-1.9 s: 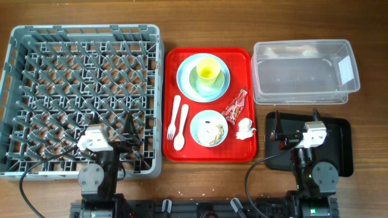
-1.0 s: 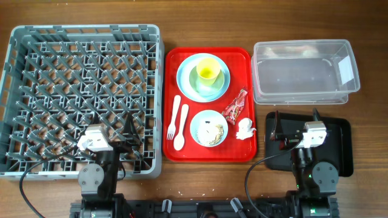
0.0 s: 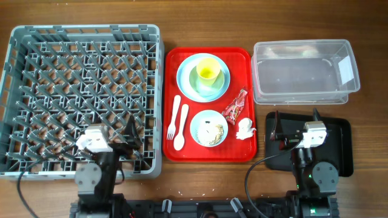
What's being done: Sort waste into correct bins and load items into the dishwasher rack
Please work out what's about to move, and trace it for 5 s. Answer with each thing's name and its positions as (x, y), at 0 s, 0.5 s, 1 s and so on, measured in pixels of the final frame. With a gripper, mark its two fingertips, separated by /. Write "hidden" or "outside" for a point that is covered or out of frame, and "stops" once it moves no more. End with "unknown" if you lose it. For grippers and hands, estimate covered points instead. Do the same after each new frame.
white plastic spoon: (181, 128) (181, 128) (181, 128) (181, 128) (181, 129) (183, 129) (171, 112) (150, 95) (147, 99) (148, 102) (149, 102)
robot's left gripper: (100, 118)/(130, 115) (125, 103)/(138, 100) (179, 113)/(180, 113) (181, 122)/(185, 122) (180, 130)/(185, 130) (182, 128)/(188, 129) (183, 116)/(183, 116) (145, 90)/(146, 90) (146, 97)/(146, 97) (143, 100)/(145, 100) (138, 97)/(145, 97)

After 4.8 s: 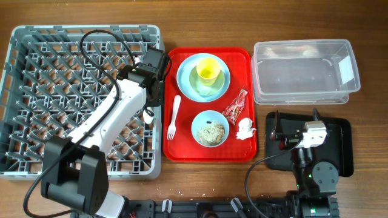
white plastic fork: (173, 117) (173, 117) (173, 117) (174, 117) (176, 115) (130, 99) (134, 111) (137, 115) stops
robot's left gripper: (140, 99)/(149, 99) (154, 95)/(161, 94) (174, 112)/(180, 112) (174, 116)/(179, 116) (175, 113)/(175, 113) (124, 93)/(125, 93) (128, 102)/(130, 101) (135, 89)/(146, 87) (150, 94)/(159, 92) (156, 91)/(159, 91) (152, 91)/(162, 89)

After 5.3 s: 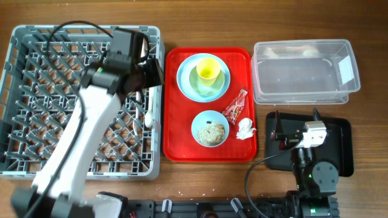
robot's left gripper: (148, 76)/(162, 73) (119, 87)/(147, 72) stops
robot's right gripper: (278, 112)/(312, 109) (276, 112)/(311, 109) (280, 105)/(316, 98) (240, 91)/(248, 91) (198, 139)/(209, 136) (195, 138)/(200, 135) (199, 137)/(208, 132) (199, 140)/(202, 139) (207, 116)/(226, 111) (260, 129)/(270, 131) (262, 133)/(264, 134)

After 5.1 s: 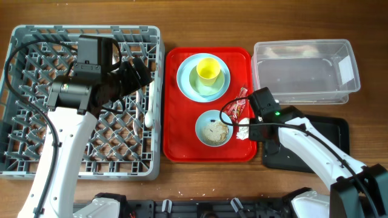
light blue bowl: (214, 128) (214, 128) (214, 128) (214, 128) (214, 128) hidden (227, 122) (259, 107) (282, 114) (297, 120) (306, 123)
black tray bin: (306, 144) (306, 132) (303, 131) stops
robot's right gripper: (262, 133)/(263, 133) (260, 128)/(262, 128) (256, 123)/(258, 123) (252, 112)/(265, 110) (188, 125)/(208, 116) (193, 137)/(201, 133) (202, 135)/(202, 135) (239, 106)/(239, 106) (274, 109)/(274, 109) (303, 119)/(303, 119) (311, 117)/(311, 117)

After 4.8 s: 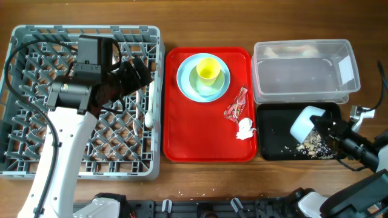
light blue bowl: (307, 124) (305, 122) (300, 120) (294, 117) (295, 116) (289, 116) (264, 103) hidden (195, 135) stops
robot's right gripper: (311, 118)/(311, 118) (311, 115)/(311, 115) (310, 113)/(310, 113) (302, 112)/(302, 112) (303, 111)/(303, 111) (299, 111)/(299, 111) (269, 98)/(269, 98) (193, 132)/(193, 132) (196, 134)/(205, 129) (233, 120)/(256, 117) (233, 126)/(247, 125)

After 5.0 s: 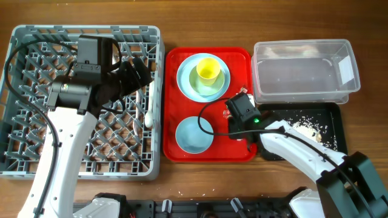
crumpled white napkin: (246, 129) hidden hidden (294, 74) (294, 74) hidden hidden hidden (294, 74) stops
red snack wrapper: (235, 105) (235, 105) (235, 105) (235, 105) (235, 105) (250, 94) (265, 84) (280, 74) (273, 76) stops
robot's right gripper: (233, 126)/(247, 125) (242, 98)/(243, 98) (299, 71)/(300, 72) (270, 50)/(297, 57) (217, 97)/(235, 101) (224, 106)/(237, 109) (242, 85)/(242, 85) (279, 54)/(297, 65) (347, 89)/(378, 106) outside outside/(362, 210)

